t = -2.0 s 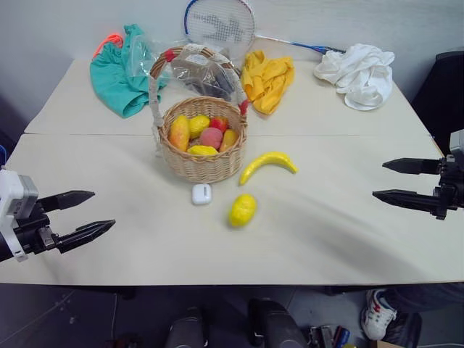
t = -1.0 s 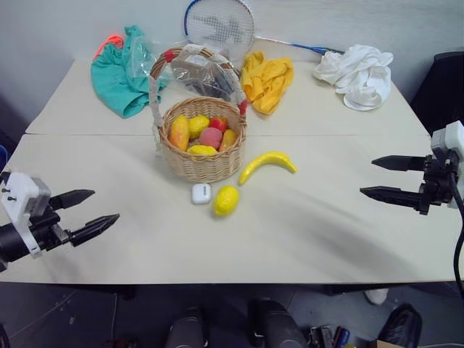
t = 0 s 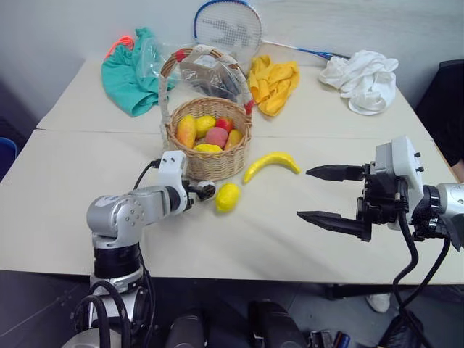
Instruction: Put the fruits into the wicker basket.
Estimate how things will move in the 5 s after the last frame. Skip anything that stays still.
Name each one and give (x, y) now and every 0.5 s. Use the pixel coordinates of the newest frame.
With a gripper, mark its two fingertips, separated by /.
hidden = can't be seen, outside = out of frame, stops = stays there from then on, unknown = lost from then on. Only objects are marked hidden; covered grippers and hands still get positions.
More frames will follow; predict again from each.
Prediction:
white earbud case: (206, 191) (207, 192) (206, 196) (203, 195) (207, 188) (183, 196) (191, 195) (188, 193) (186, 191) (125, 200) (73, 207)
wicker basket: (209, 133) (213, 134) (210, 133) (207, 133) (212, 133) (201, 133) (210, 133) (208, 133) (207, 133) (198, 133) (198, 132)
left gripper: (209, 187)/(215, 189) (207, 182)/(212, 184) (210, 188)/(216, 191) (197, 191)/(213, 205) (196, 192)/(207, 202) (162, 209)/(181, 215) (181, 193)/(202, 203) (183, 191)/(198, 200) (185, 190)/(194, 197) (137, 190)/(149, 201) (102, 187)/(117, 202)
right gripper: (305, 172)/(296, 212) (302, 175)/(291, 215) (299, 175)/(288, 217) (299, 172)/(286, 212) (296, 170)/(283, 212) (285, 167)/(276, 209) (283, 167)/(274, 207) (283, 168)/(273, 208) (283, 168)/(272, 209) (274, 170)/(265, 210) (265, 174)/(256, 211)

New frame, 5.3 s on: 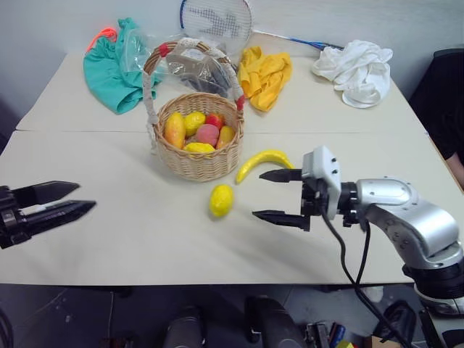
white earbud case: (42, 212) hidden hidden hidden (33, 223) (40, 219) (36, 221) (31, 224) stops
yellow lemon: (221, 201) (215, 199) (212, 197) (211, 199) (192, 148) (183, 134) (172, 139) (166, 139) stops
yellow banana: (264, 158) (258, 156) (256, 156) (257, 156) (252, 156) (258, 156) (256, 155) (248, 155) (243, 146) (180, 104) (168, 117)
wicker basket: (198, 131) (190, 132) (187, 133) (188, 133) (187, 132) (194, 130) (189, 131) (182, 131) stops
left gripper: (80, 186)/(97, 203) (125, 198)/(133, 228) (125, 194)/(134, 225) (123, 184)/(133, 214) (111, 157)/(126, 183) (121, 148)/(137, 173) (147, 149)/(159, 175) (158, 145)/(170, 173) (144, 140)/(158, 168) (119, 136)/(137, 162) (110, 139)/(129, 166)
right gripper: (259, 176)/(252, 212) (216, 178)/(209, 212) (204, 179)/(199, 211) (202, 182)/(198, 211) (187, 137)/(177, 160) (240, 129)/(229, 157) (280, 136)/(267, 162) (270, 144)/(260, 159) (259, 143)/(252, 152) (205, 106)/(198, 115) (197, 99)/(184, 111)

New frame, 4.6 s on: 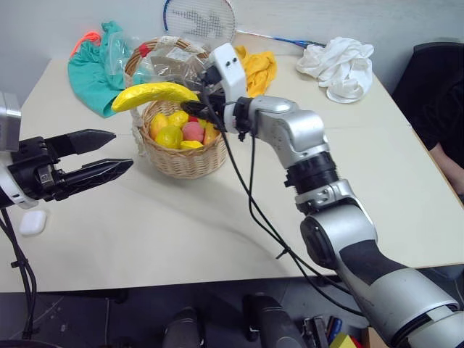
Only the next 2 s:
white earbud case: (33, 223) (30, 225) (24, 230) (22, 231) (39, 219)
yellow lemon: (169, 138) (166, 138) (160, 140) (148, 124) (219, 116)
yellow banana: (160, 93) (170, 123) (164, 123) (160, 111) (229, 92)
wicker basket: (183, 130) (181, 130) (175, 130) (168, 127) (242, 108)
left gripper: (116, 135)/(134, 161) (109, 140)/(128, 167) (112, 130)/(131, 157) (112, 127)/(131, 155) (169, 123)/(182, 154)
right gripper: (187, 96)/(180, 105) (199, 99)/(186, 112) (205, 85)/(196, 95) (205, 87)/(201, 98) (290, 78)/(283, 84)

